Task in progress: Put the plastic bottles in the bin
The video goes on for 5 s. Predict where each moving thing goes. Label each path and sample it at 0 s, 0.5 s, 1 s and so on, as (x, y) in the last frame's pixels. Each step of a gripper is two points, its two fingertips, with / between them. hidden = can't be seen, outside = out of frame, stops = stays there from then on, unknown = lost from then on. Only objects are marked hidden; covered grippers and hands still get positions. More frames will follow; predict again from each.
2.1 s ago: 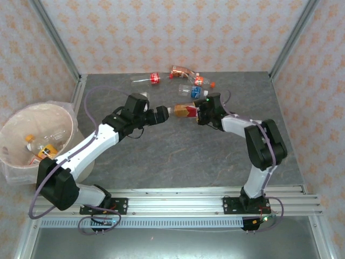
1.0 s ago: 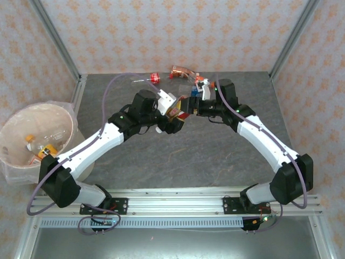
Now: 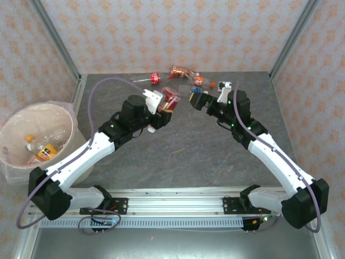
bottle with red and gold label: (164, 108) (123, 96) (62, 102) (37, 112) (48, 118) (58, 128) (60, 134) stops
robot's left gripper: (160, 105)/(170, 111) (116, 93)/(130, 94) (48, 97)/(65, 91) (33, 124)/(46, 113) (41, 124)/(53, 113) (41, 127)/(58, 110) (50, 116)/(67, 99) (104, 96)/(120, 87) (141, 101)/(159, 96) (138, 102)/(157, 98) (136, 103)/(155, 99)
robot's right gripper: (192, 96)/(206, 100) (204, 93)/(219, 101) (205, 93)/(219, 101) (204, 93)/(219, 101) (203, 94)/(218, 102) (203, 94)/(218, 102) (208, 94)/(222, 103) (209, 94)/(221, 106) (199, 88)/(208, 102) (196, 85)/(200, 100) (196, 85)/(197, 99)

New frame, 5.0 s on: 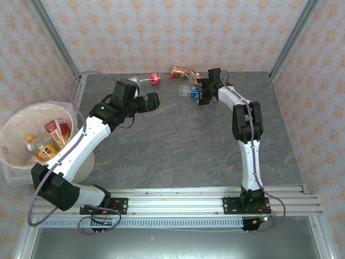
water bottle with blue label: (192, 92) (194, 93) (195, 95) (199, 94) (195, 98) (190, 101) (187, 100) (179, 98) (150, 89) (92, 87) (49, 115)
robot's left gripper: (136, 103)/(155, 99) (136, 104)/(155, 100) (136, 105)/(156, 101) (151, 104)/(169, 103) (176, 103)/(193, 111) (177, 101)/(192, 114) (182, 104)/(190, 113) (175, 103)/(184, 110) (145, 92)/(158, 95) (79, 93)/(94, 89) (32, 126)/(47, 116)
robot's right gripper: (196, 85)/(197, 100) (195, 86)/(195, 98) (198, 92)/(198, 100) (205, 88)/(209, 95) (197, 97)/(203, 98) (190, 101)/(196, 102) (188, 100)/(193, 101) (187, 98)/(194, 100) (197, 95)/(211, 98) (210, 90)/(225, 97) (206, 90)/(221, 96)

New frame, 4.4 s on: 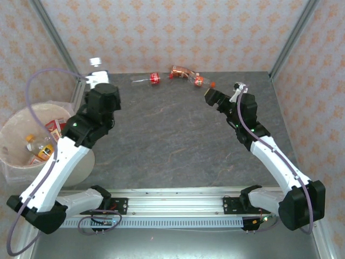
water bottle with blue label: (101, 81) (58, 109) (15, 137) hidden hidden (23, 148) stops
robot's left gripper: (96, 90)/(111, 88) (37, 117)/(53, 109) (20, 147)/(32, 136) (17, 157)/(31, 141) (14, 153)/(30, 132) (37, 145)/(51, 122) (39, 149)/(53, 127) (35, 140)/(50, 118) (81, 99)/(98, 83) (138, 87)/(158, 80) (137, 100)/(156, 93)
robot's right gripper: (209, 91)/(224, 97) (206, 91)/(221, 97) (205, 90)/(219, 94) (203, 90)/(218, 95) (202, 90)/(217, 95) (202, 91)/(217, 96) (202, 92)/(216, 97) (202, 92)/(217, 98) (203, 92)/(218, 98) (211, 98)/(227, 107) (205, 86)/(221, 88)

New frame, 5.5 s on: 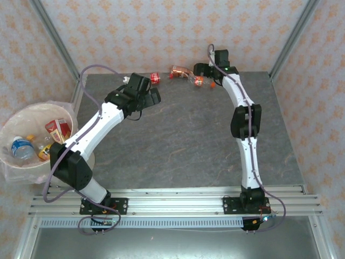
clear bottle with orange cap and label: (201, 81) (199, 83) (194, 91) (192, 105) (194, 111) (197, 109) (199, 107) (199, 99) (189, 108) (187, 107) (185, 106)
robot's left gripper: (135, 102)/(154, 96) (136, 104)/(155, 98) (136, 104)/(155, 98) (135, 108)/(154, 102) (134, 108)/(153, 102) (134, 110)/(153, 104) (136, 110)/(155, 104) (156, 106)/(171, 100) (174, 102)/(186, 98) (173, 102)/(186, 98) (181, 106)/(191, 104)
robot's right gripper: (196, 70)/(211, 72) (192, 76)/(206, 79) (190, 82)/(203, 83) (187, 101)/(200, 102) (185, 109)/(198, 111) (187, 118)/(199, 118) (196, 117)/(202, 117) (193, 110)/(199, 110) (185, 122)/(189, 119) (180, 122)/(184, 120) (179, 121)/(182, 118)

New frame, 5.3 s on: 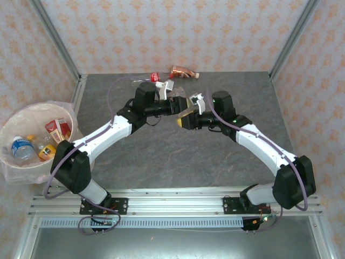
clear bottle with orange cap and label: (184, 105) (166, 100) (128, 99) (95, 103) (65, 108) (36, 119) (26, 135) hidden hidden hidden (33, 134)
robot's left gripper: (184, 104)/(189, 103) (169, 100)/(176, 98) (126, 99)/(135, 96) (61, 107)/(71, 100) (51, 109)/(59, 101) (22, 116)/(28, 105) (13, 139)/(12, 127) (7, 142)/(5, 120) (15, 124)/(17, 102) (60, 99)/(73, 78) (125, 85)/(144, 75)
robot's right gripper: (178, 121)/(181, 118) (178, 120)/(190, 113) (192, 107)/(211, 104) (198, 103)/(217, 102) (197, 104)/(217, 103) (196, 102)/(216, 102) (196, 102)/(216, 102) (196, 103)/(215, 103) (196, 102)/(215, 103) (195, 103)/(213, 104) (196, 89)/(212, 95)

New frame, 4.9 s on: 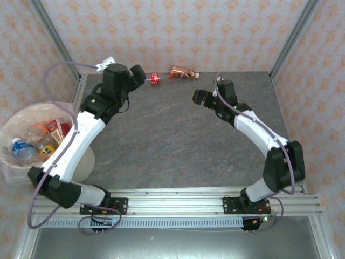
clear cola bottle with red label: (151, 79) (151, 79) (151, 79) (151, 79) (151, 79) (151, 79) (151, 80) (153, 81) (156, 83) (159, 85) (160, 90)
robot's left gripper: (117, 81)/(136, 70) (132, 90)/(150, 80) (133, 97)/(151, 88) (145, 90)/(161, 82) (149, 78)/(164, 70) (150, 77)/(165, 69) (147, 71)/(161, 63) (137, 74)/(151, 69) (149, 83)/(165, 83) (149, 85)/(165, 89) (151, 95)/(161, 98)
robot's right gripper: (196, 95)/(213, 100) (191, 78)/(205, 86) (188, 63)/(200, 70) (191, 60)/(202, 67) (189, 65)/(199, 73) (182, 72)/(191, 78) (176, 71)/(188, 76) (179, 79)/(191, 84) (182, 76)/(194, 82) (186, 79)/(198, 85) (190, 83)/(203, 89)

